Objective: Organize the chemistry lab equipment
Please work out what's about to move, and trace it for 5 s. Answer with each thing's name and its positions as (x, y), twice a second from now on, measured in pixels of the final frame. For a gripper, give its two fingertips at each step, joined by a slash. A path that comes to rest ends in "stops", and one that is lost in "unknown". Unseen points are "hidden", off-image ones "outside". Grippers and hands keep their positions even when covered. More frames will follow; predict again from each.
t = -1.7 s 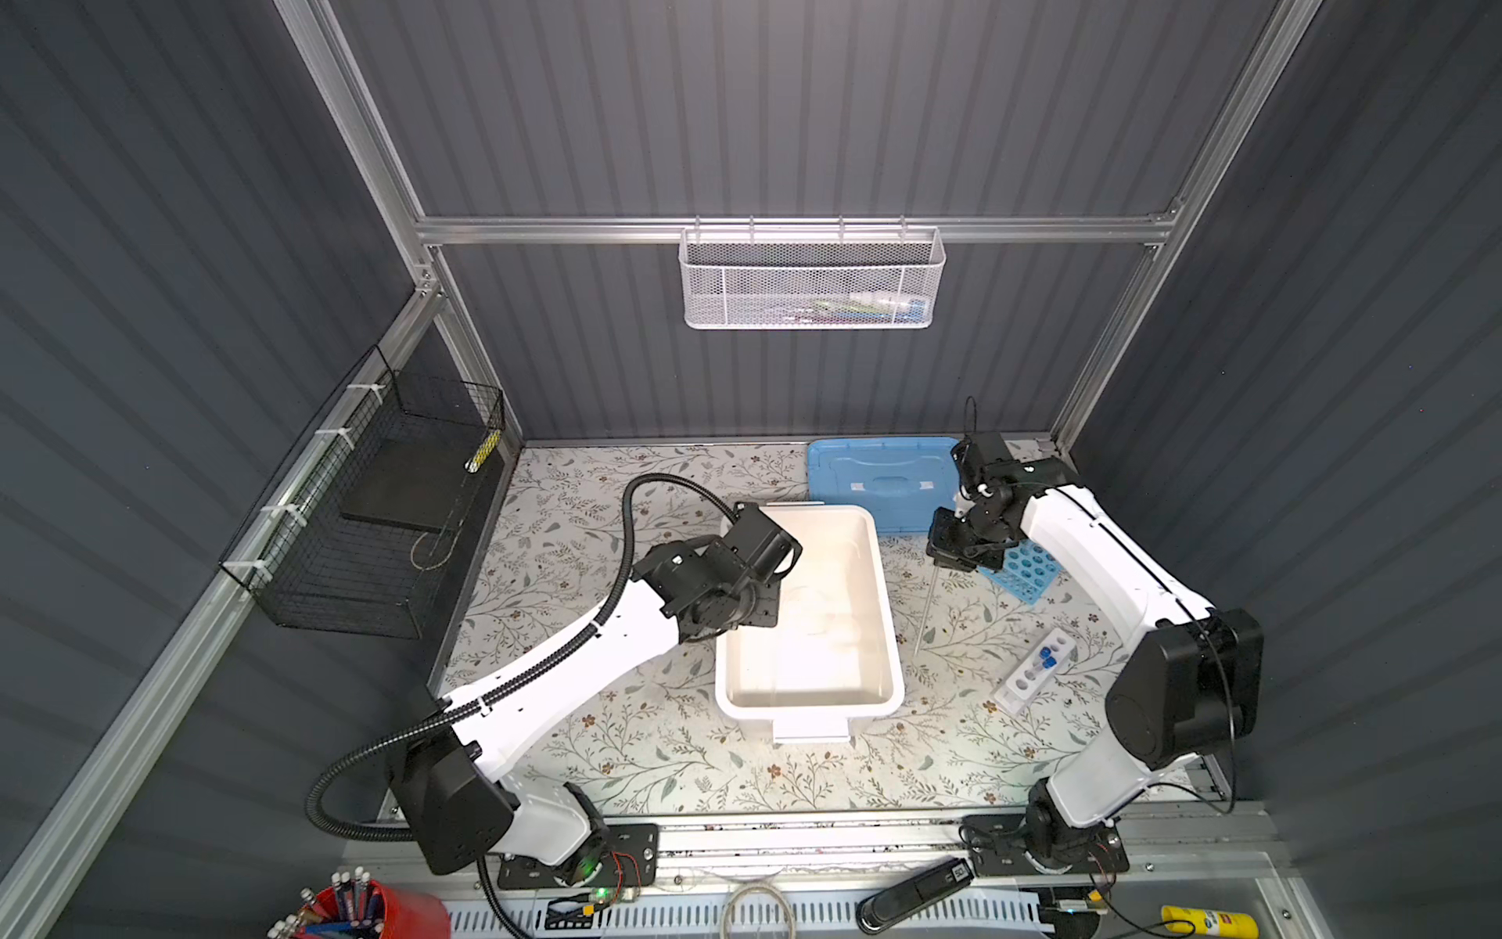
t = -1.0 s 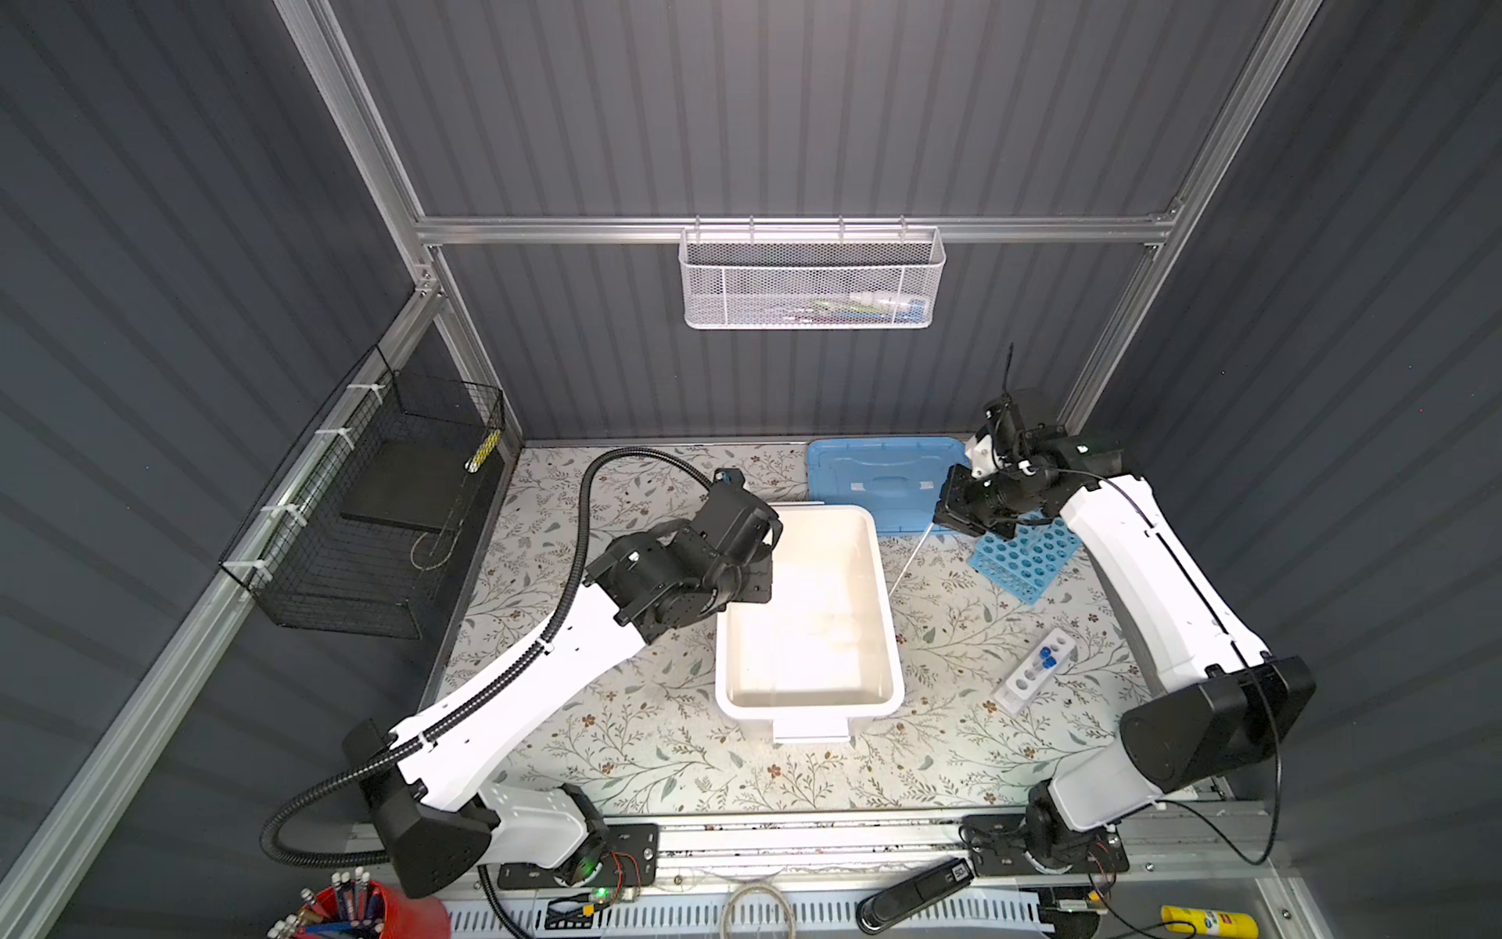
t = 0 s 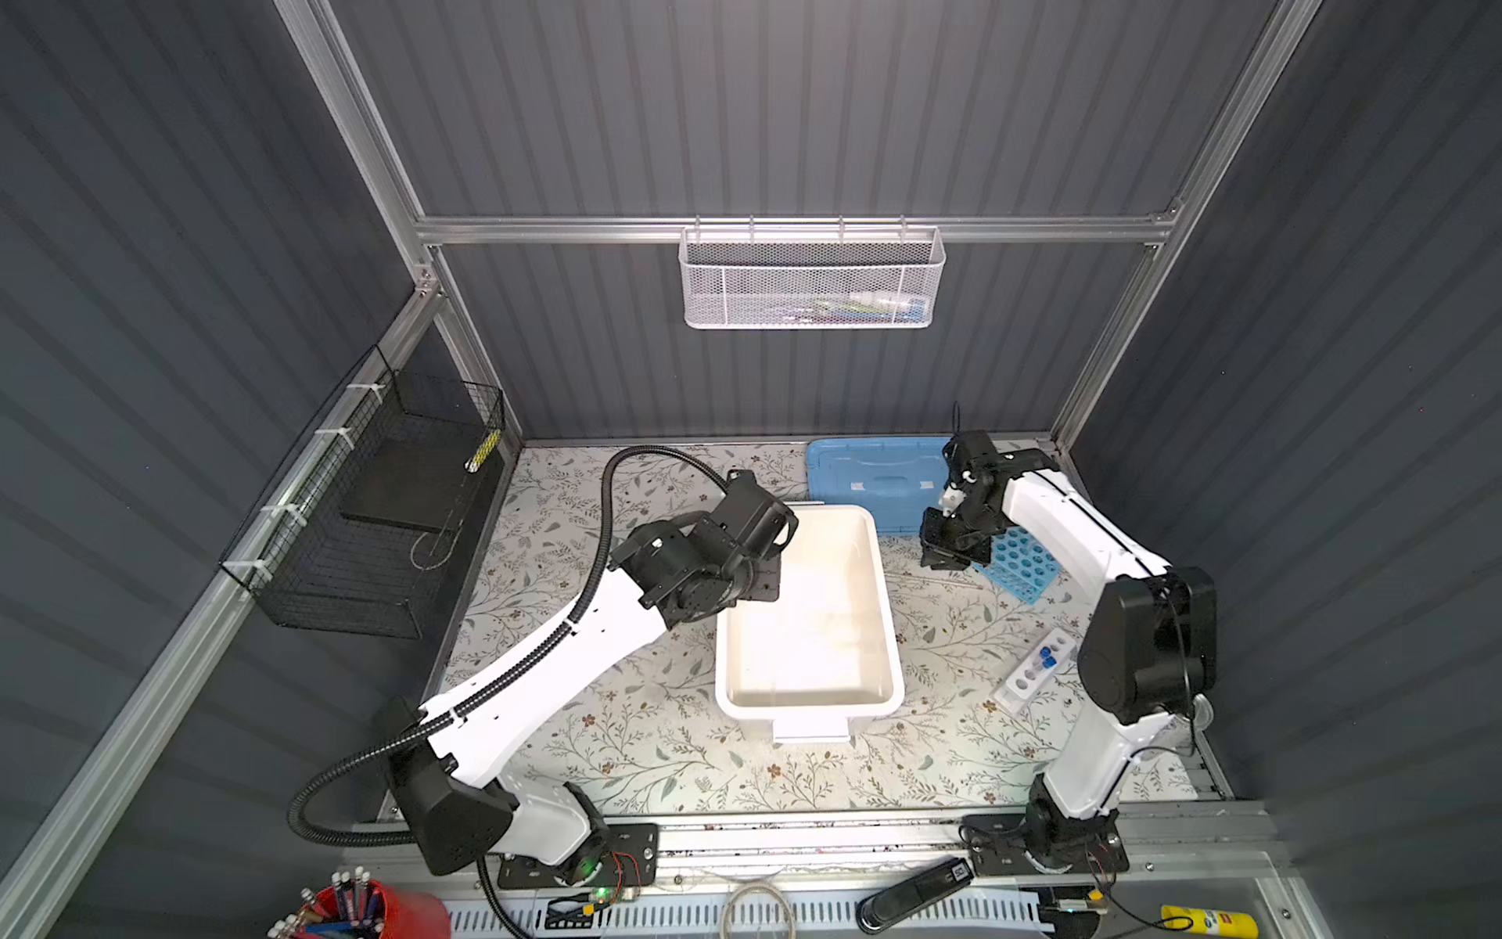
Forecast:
thin clear pipette: (908, 615) (908, 615) (908, 615) (908, 615) (908, 615) (908, 615) (911, 627) (914, 641) (915, 651) stops
robot's right gripper: (921, 564)/(932, 567) (914, 552)/(936, 559) (918, 559)/(941, 566) (922, 572)/(946, 581) (922, 604)/(946, 615) (913, 612)/(943, 617) (910, 620)/(939, 614) (898, 627)/(924, 620) (909, 626)/(923, 623) (909, 631)/(919, 630) (912, 634)/(915, 634)

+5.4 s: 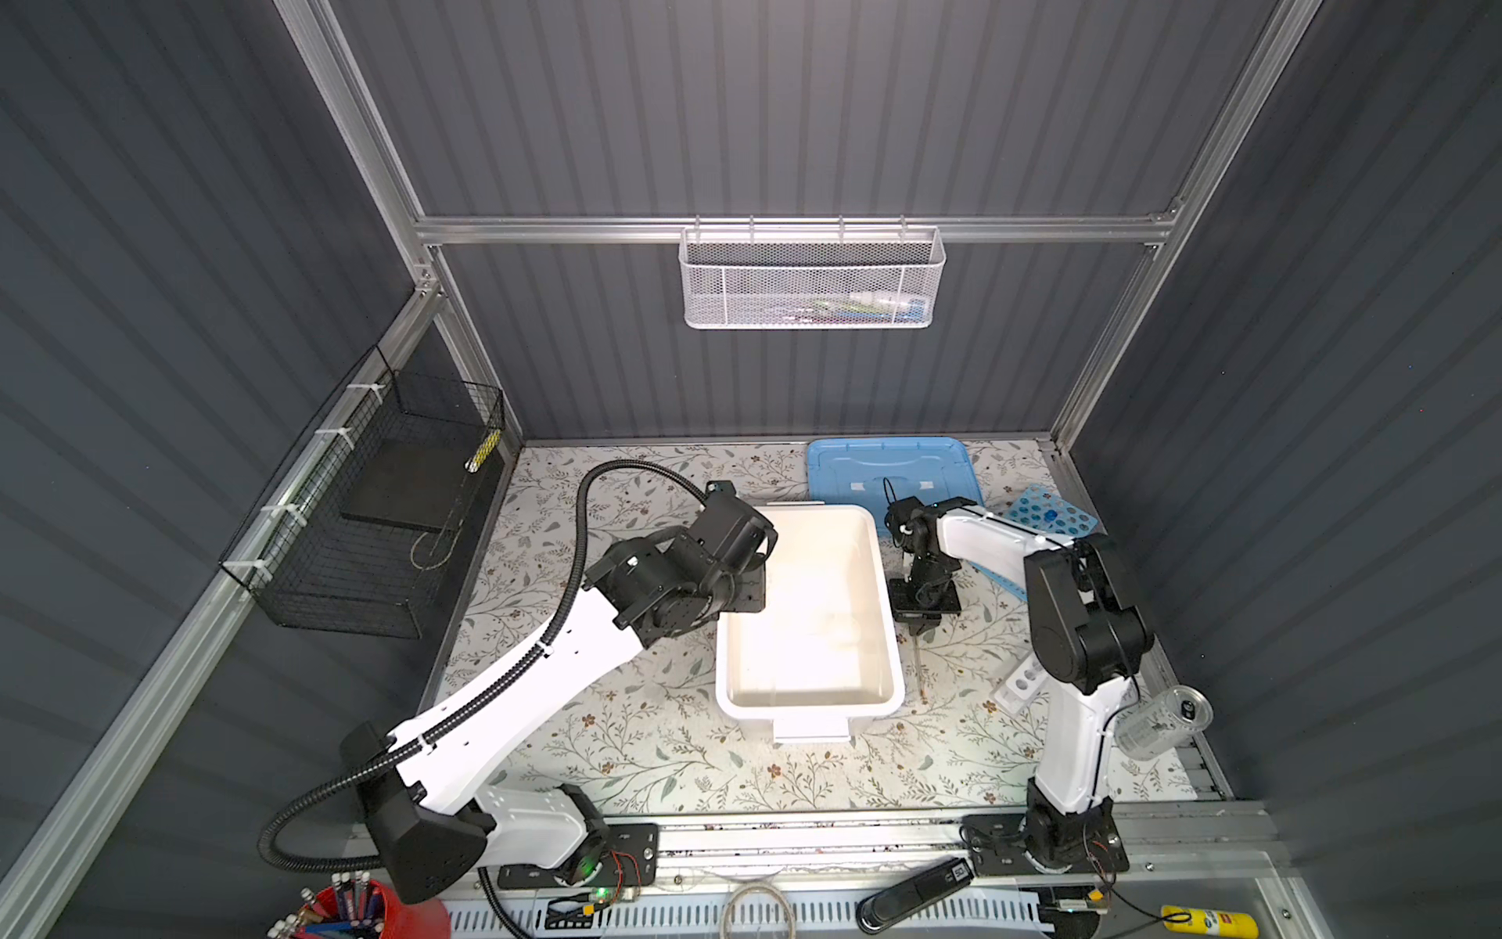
robot's left gripper: (721, 576)/(759, 577) (713, 587)/(751, 588) (712, 586)/(751, 587) (713, 581)/(751, 582) (704, 556)/(743, 554) (701, 551)/(740, 548) (725, 535)/(764, 533) (801, 535)/(841, 539) (821, 552)/(861, 556) (817, 560)/(857, 564) (806, 557)/(848, 563)
robot's right gripper: (912, 634)/(915, 634) (909, 628)/(912, 629) (909, 611)/(911, 611) (925, 566)/(927, 567) (915, 542)/(916, 542) (890, 516)/(891, 516) (894, 532)/(907, 538) (914, 608)/(935, 614) (887, 620)/(909, 624) (881, 623)/(903, 625) (877, 630)/(899, 631)

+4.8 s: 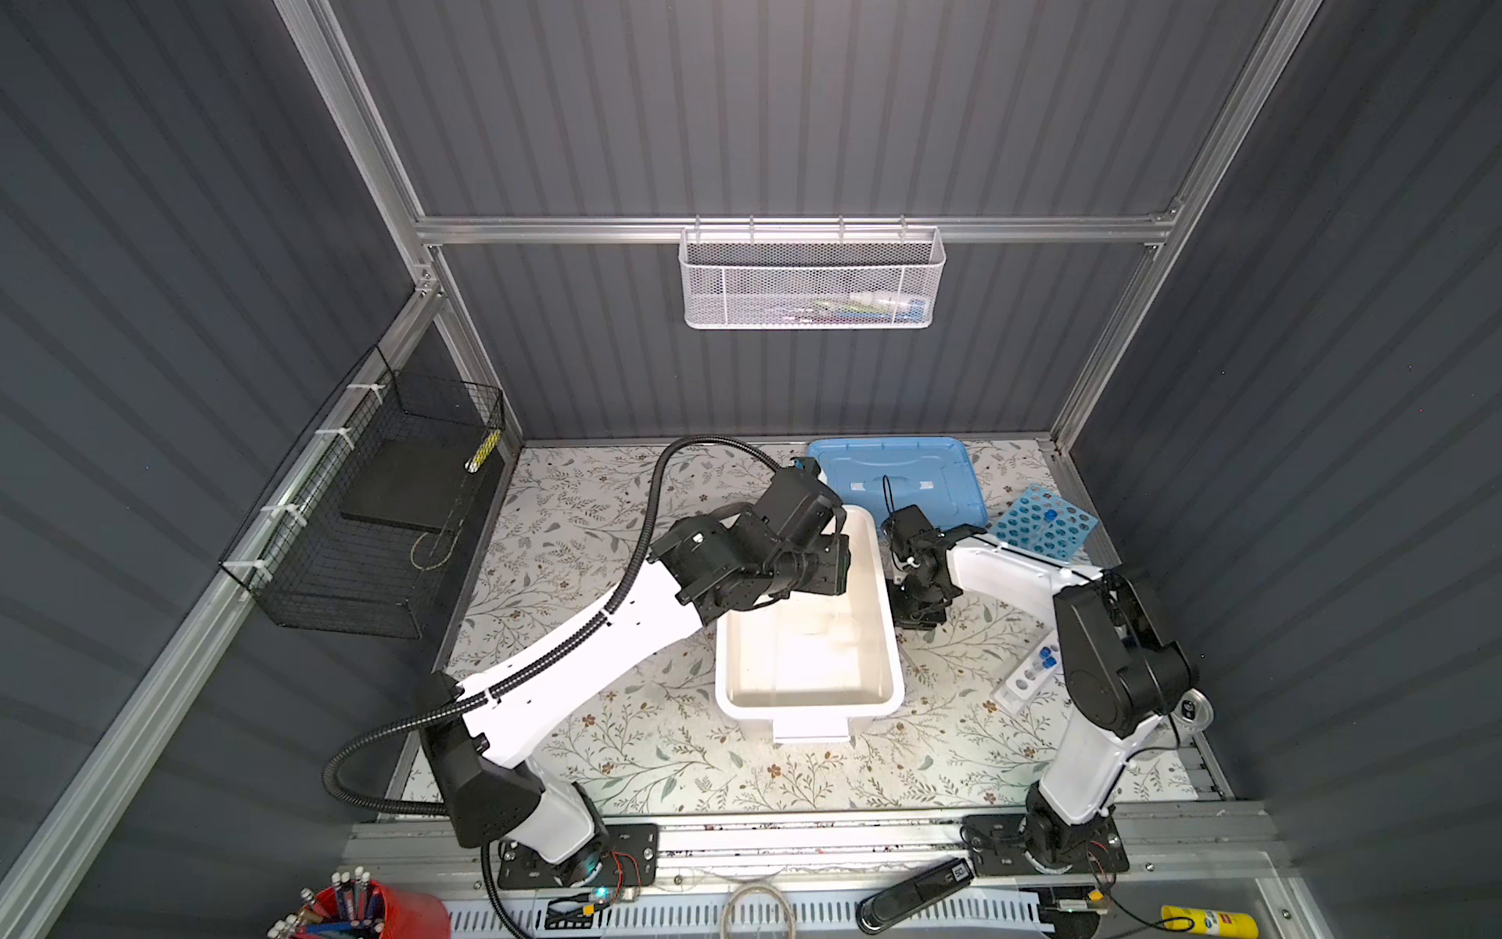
thin clear pipette: (915, 657) (915, 657) (915, 657) (915, 657) (915, 657) (915, 657) (915, 657) (913, 650) (911, 636) (915, 600) (918, 564)
robot's left gripper: (808, 557)/(850, 561) (809, 559)/(851, 565) (829, 573)/(869, 581) (821, 585)/(861, 596) (819, 586)/(859, 598) (815, 586)/(855, 598) (808, 586)/(848, 598) (796, 585)/(837, 597) (795, 584)/(835, 595) (785, 580)/(825, 589) (778, 575)/(818, 582)
robot's right gripper: (879, 624)/(902, 626) (884, 631)/(901, 633) (905, 653)/(916, 656) (898, 664)/(915, 669) (899, 664)/(911, 666) (898, 665)/(903, 665) (899, 665)/(902, 665) (905, 670)/(908, 670) (915, 663)/(918, 664) (920, 631)/(923, 632) (922, 611)/(924, 611)

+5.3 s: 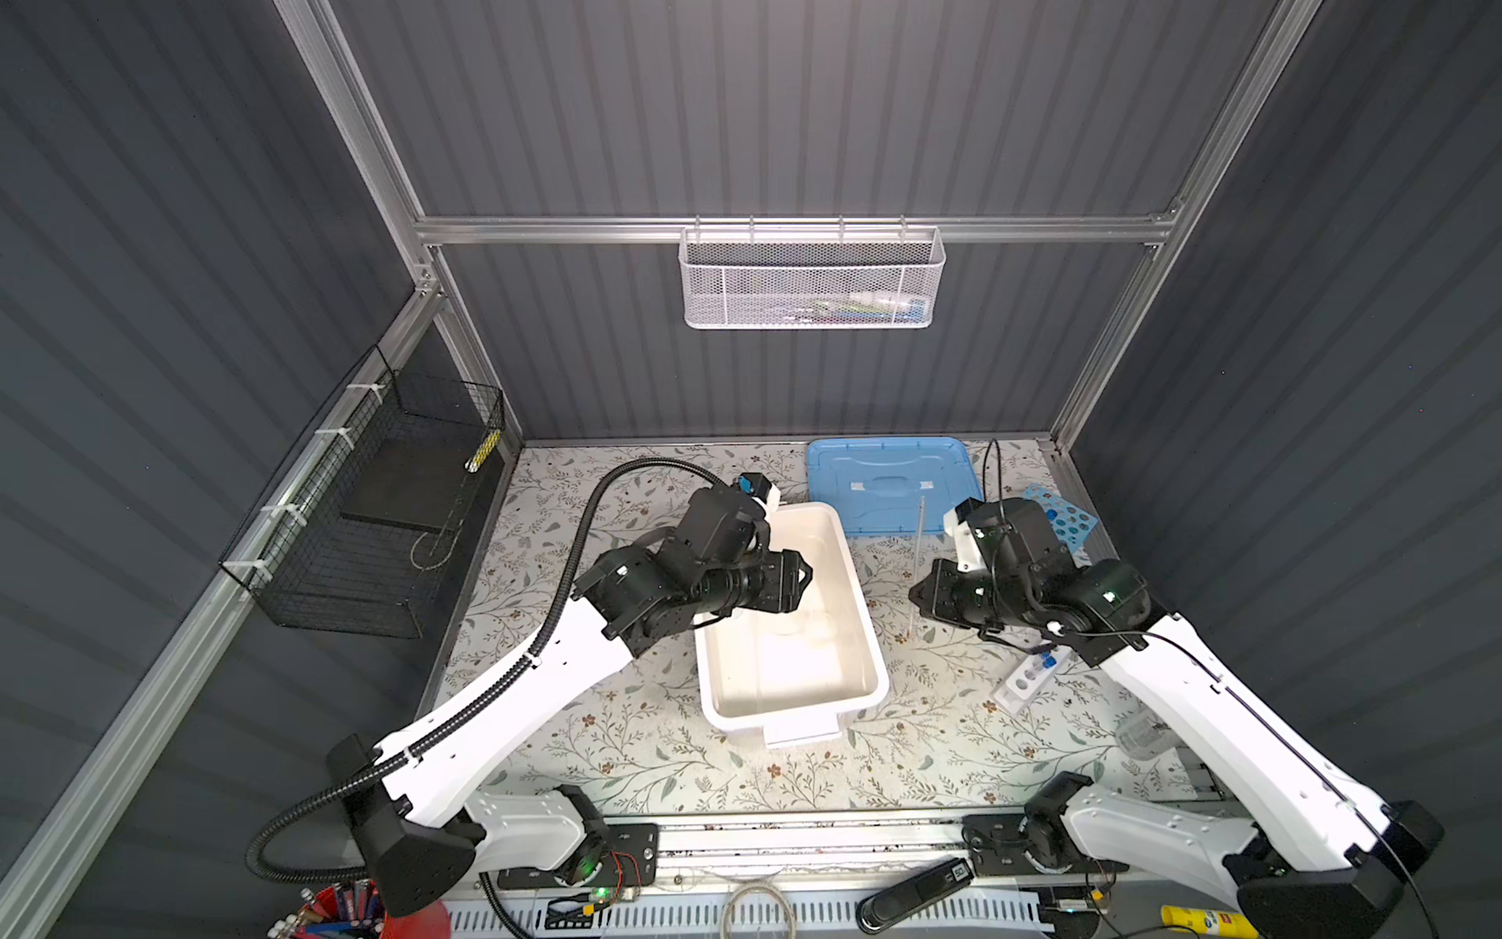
thin clear pipette: (920, 542) (845, 544) (778, 566) (765, 597) (765, 605) (764, 624) stops
robot's left gripper: (770, 569)/(810, 574) (746, 564)/(787, 567) (689, 550)/(731, 546) (674, 549)/(714, 543) (674, 540)/(713, 534) (677, 539)/(716, 533) (675, 537)/(715, 532) (653, 525)/(701, 518) (643, 517)/(696, 511) (671, 501)/(720, 494) (672, 508)/(720, 503)
robot's right gripper: (911, 595)/(914, 596) (847, 583)/(848, 583) (774, 587)/(776, 588) (766, 610)/(767, 610) (765, 609)/(767, 609) (765, 620)/(767, 620) (762, 628)/(763, 628) (766, 583)/(793, 584) (853, 539)/(894, 549) (934, 477)/(971, 490) (960, 462)/(994, 477)

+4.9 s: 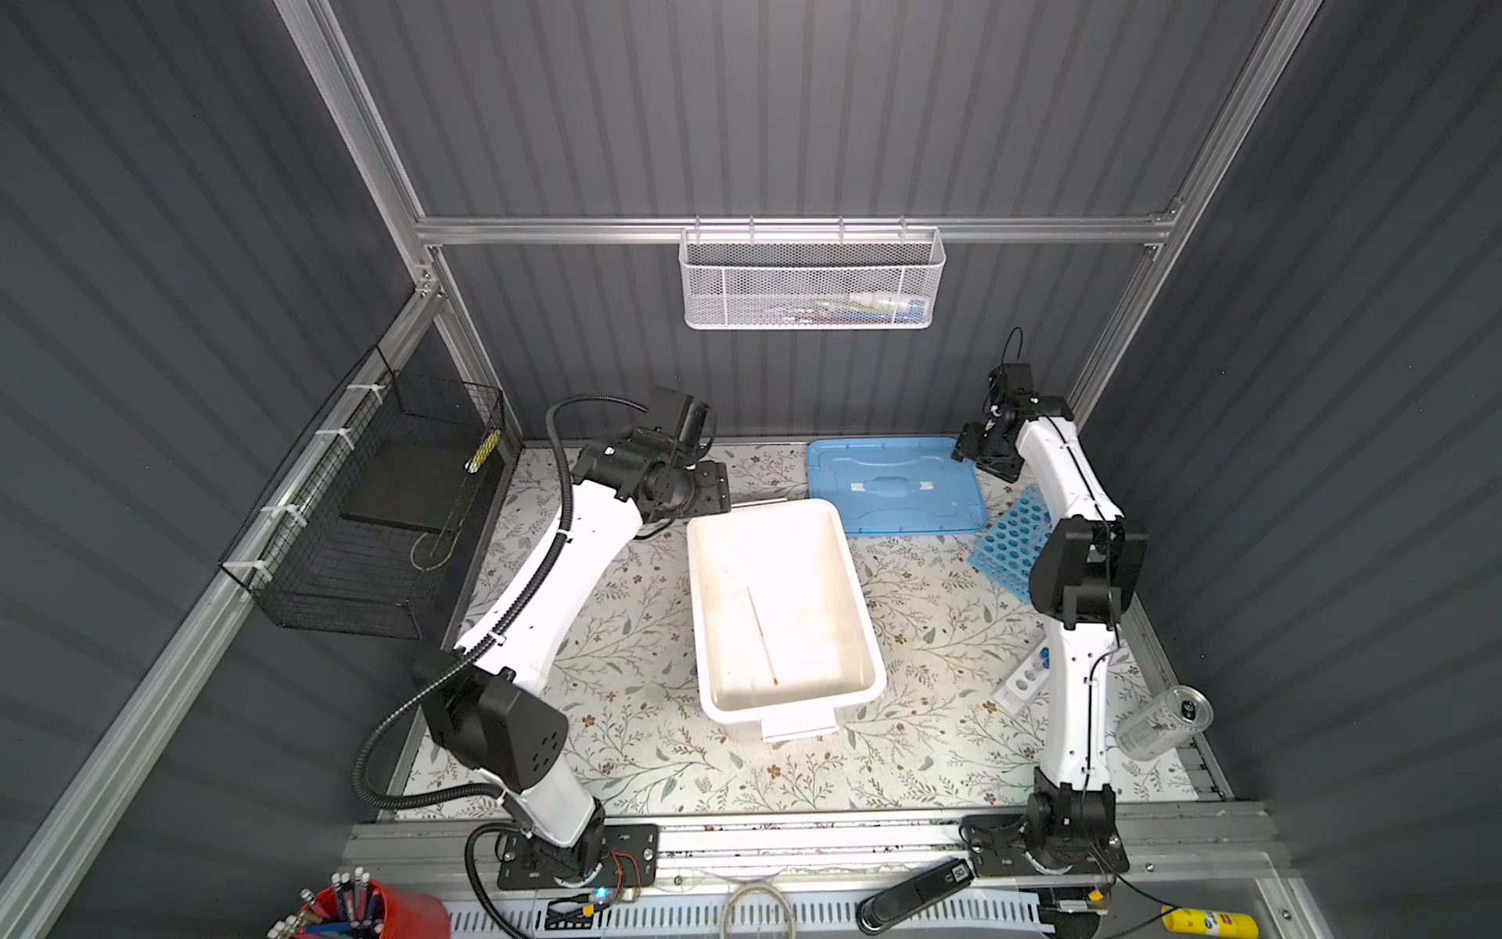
blue plastic lid: (894, 484) (894, 484) (892, 484) (868, 481) (867, 481) (866, 481) (868, 478) (876, 462) (890, 425) (891, 425) (876, 430)
robot's left gripper: (672, 501)/(720, 495) (673, 526)/(720, 518) (672, 540)/(718, 530) (670, 538)/(716, 528) (672, 530)/(718, 520) (676, 522)/(722, 514) (677, 514)/(724, 506) (680, 513)/(726, 505) (699, 484)/(745, 477) (734, 451)/(777, 442) (749, 440)/(788, 427)
robot's right gripper: (956, 457)/(991, 471) (953, 476)/(987, 490) (948, 495)/(979, 510) (935, 503)/(952, 511) (934, 521)/(951, 529) (940, 521)/(950, 525) (947, 525)/(948, 525) (950, 515)/(951, 515) (975, 474)/(977, 474) (994, 466)/(995, 467) (975, 485)/(977, 486)

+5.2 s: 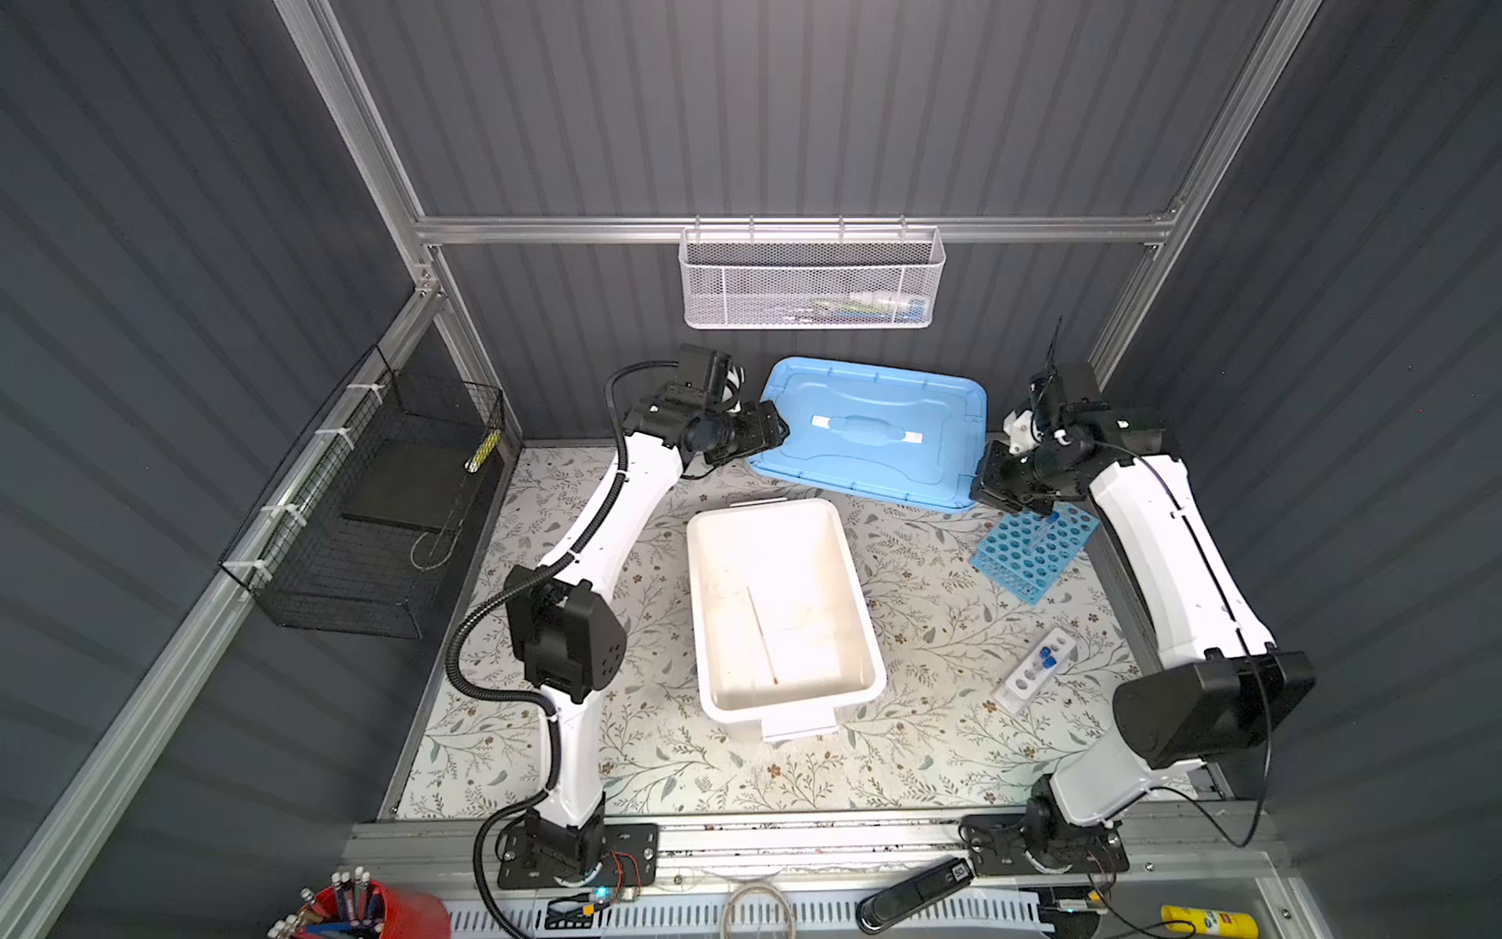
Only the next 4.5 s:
blue plastic lid: (871, 432) (858, 430) (845, 427) (820, 443) (765, 424) (803, 371) (805, 416) (821, 437) stops
robot's left gripper: (747, 444)/(786, 430) (761, 424)/(778, 414) (764, 412)/(768, 409) (745, 410)/(750, 410) (698, 417)/(705, 420) (734, 374)/(741, 381) (745, 414)/(751, 422) (768, 436)/(773, 445) (779, 447)/(783, 456) (745, 434)/(788, 494)
robot's right gripper: (971, 495)/(973, 496) (963, 506)/(965, 507) (940, 494)/(957, 503) (943, 439)/(975, 462) (942, 423)/(965, 459) (903, 362)/(917, 409) (895, 345)/(901, 399) (867, 353)/(873, 404) (868, 395)/(869, 406) (881, 397)/(881, 408)

